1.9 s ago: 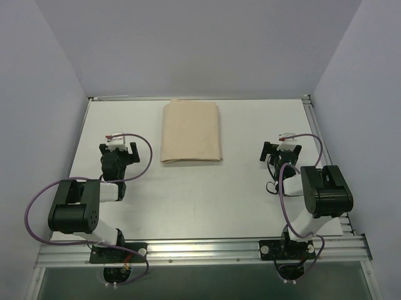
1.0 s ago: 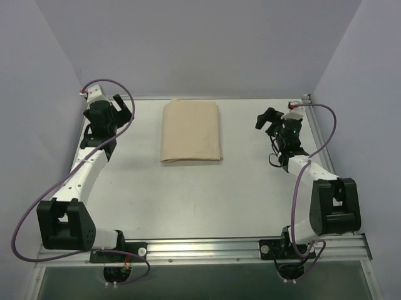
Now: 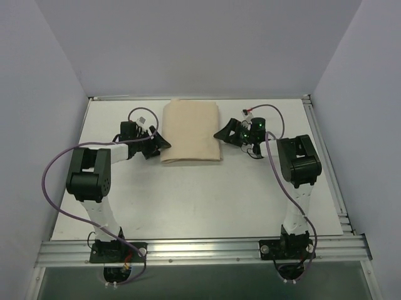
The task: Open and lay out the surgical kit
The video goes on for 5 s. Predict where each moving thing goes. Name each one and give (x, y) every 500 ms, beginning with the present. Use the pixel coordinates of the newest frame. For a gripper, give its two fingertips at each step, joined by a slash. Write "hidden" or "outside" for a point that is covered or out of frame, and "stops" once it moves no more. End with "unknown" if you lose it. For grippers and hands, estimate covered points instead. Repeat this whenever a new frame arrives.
beige cloth wrap: (191, 131) (192, 132) (201, 138) (209, 144) (209, 145) (206, 145) (194, 143) (176, 147) (172, 147) stops
robot's left gripper: (161, 152)/(170, 145) (168, 149)/(173, 145) (181, 156)/(184, 155) (178, 168)/(192, 162) (177, 164)/(195, 161) (171, 161)/(185, 159) (137, 163)/(151, 156) (110, 154)/(128, 143) (122, 155)/(140, 146) (126, 156)/(143, 147) (126, 157)/(142, 148)
robot's right gripper: (215, 136)/(224, 140) (216, 143)/(217, 144) (228, 149)/(230, 149) (234, 152)/(245, 156) (237, 157)/(248, 159) (232, 161)/(233, 161) (151, 146)/(151, 146) (150, 152)/(163, 147) (165, 131)/(179, 129) (178, 144)/(189, 142) (182, 143)/(183, 143)

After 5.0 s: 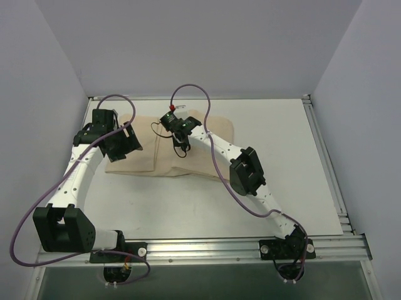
beige cloth wrap: (172, 147) (172, 147) (178, 148) (200, 149) (200, 149) (200, 149) (200, 149) (187, 147) (180, 148) stops
robot's left gripper: (126, 157)/(142, 148) (124, 158)/(140, 149) (124, 162)/(141, 154) (130, 163)/(149, 157) (136, 157)/(155, 155) (142, 161)/(160, 161) (144, 160)/(156, 160) (112, 144)/(112, 144) (63, 150)/(85, 144) (125, 159)/(125, 159) (133, 166)/(133, 166)
robot's right gripper: (182, 143)/(183, 143) (183, 141)/(183, 140) (253, 128)/(253, 128) (260, 133)/(280, 138) (260, 146)/(272, 148) (256, 150)/(266, 153) (257, 152)/(267, 154) (255, 152)/(265, 154) (251, 147)/(262, 149) (262, 157)/(262, 157) (262, 149)/(262, 149)

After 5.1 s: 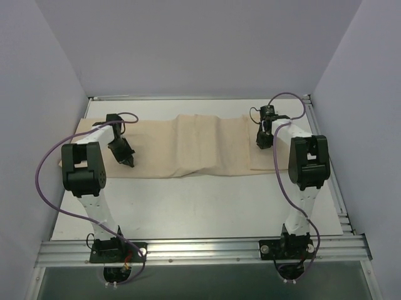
beige cloth wrap: (179, 146) (179, 146) (179, 146) (179, 146) (185, 146) (195, 147) stops
robot's left gripper: (133, 166)/(133, 166) (130, 163)/(131, 162) (131, 162)/(132, 162) (131, 165)/(132, 164) (131, 164)/(131, 164) (128, 165)/(136, 160) (135, 154)/(144, 149) (140, 154)/(148, 149) stops
robot's right gripper: (262, 148)/(263, 148) (249, 146)/(259, 147) (246, 151)/(255, 152) (254, 150)/(254, 150) (312, 141)/(313, 141) (295, 108)/(312, 112) (253, 105)/(265, 109) (191, 109)/(201, 109) (193, 111)/(201, 111) (193, 113)/(200, 113) (195, 115)/(198, 115)

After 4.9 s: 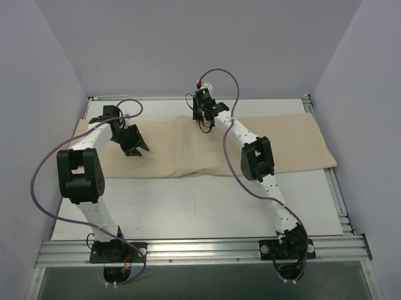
robot's left gripper: (142, 155)/(149, 149) (138, 154)/(146, 148) (129, 155)/(138, 145) (131, 147)/(140, 134) (144, 136)/(152, 123) (147, 140)/(147, 140) (140, 168)/(140, 168) (142, 178)/(142, 178) (141, 179)/(141, 179) (140, 181)/(140, 181) (137, 183)/(137, 183)
robot's right gripper: (195, 115)/(198, 115) (195, 115)/(195, 115) (192, 123)/(192, 123) (200, 150)/(200, 150) (200, 150)/(200, 150) (200, 151)/(200, 151) (210, 116)/(224, 119) (243, 121)/(256, 125) (240, 119)/(254, 125) (242, 117)/(253, 122) (251, 125)/(255, 127)

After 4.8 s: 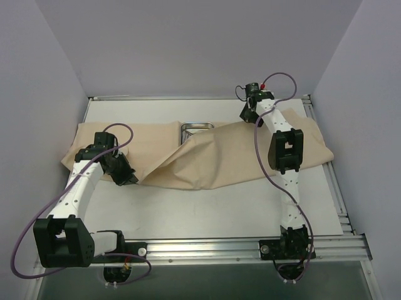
beige cloth wrap: (197, 153) (197, 154) (197, 154) (200, 162) (203, 171) (204, 176) (204, 181) stops
robot's left gripper: (139, 182)/(139, 182) (133, 177)/(133, 177) (127, 177)/(127, 177) (128, 185)/(128, 185) (122, 195)/(124, 194) (119, 200)/(121, 199) (116, 202)/(128, 194) (122, 172)/(140, 165) (138, 172)/(153, 172) (140, 176)/(150, 177) (141, 175)/(148, 176)
robot's right gripper: (246, 121)/(255, 125) (258, 127)/(258, 127) (286, 151)/(286, 151) (299, 191)/(299, 191) (301, 181)/(316, 203) (282, 142)/(301, 156) (229, 139)/(250, 144) (240, 134)/(260, 140) (252, 132)/(272, 139) stops

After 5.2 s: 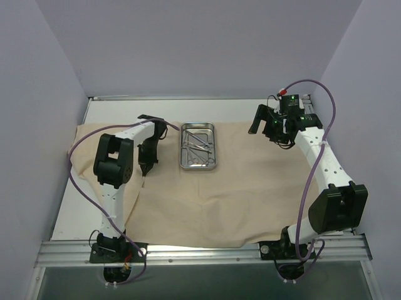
beige cloth wrap: (204, 182) (202, 182) (198, 184) (194, 186) stops
robot's left gripper: (143, 175)/(144, 175) (98, 164)/(98, 164) (47, 198)/(53, 186) (90, 176)/(109, 160) (136, 158)/(157, 154) (142, 155)/(163, 154) (134, 158)/(153, 154) (135, 157)/(154, 152) (135, 156)/(154, 152) (137, 159)/(155, 154) (141, 164)/(158, 155)
robot's right gripper: (250, 132)/(270, 139) (215, 141)/(234, 143) (197, 146)/(216, 146) (228, 136)/(248, 140) (285, 161)/(301, 172) (306, 182)/(323, 192) (309, 192)/(322, 199) (313, 188)/(324, 193) (318, 188)/(321, 190) (334, 200)/(334, 200) (354, 212)/(354, 212)

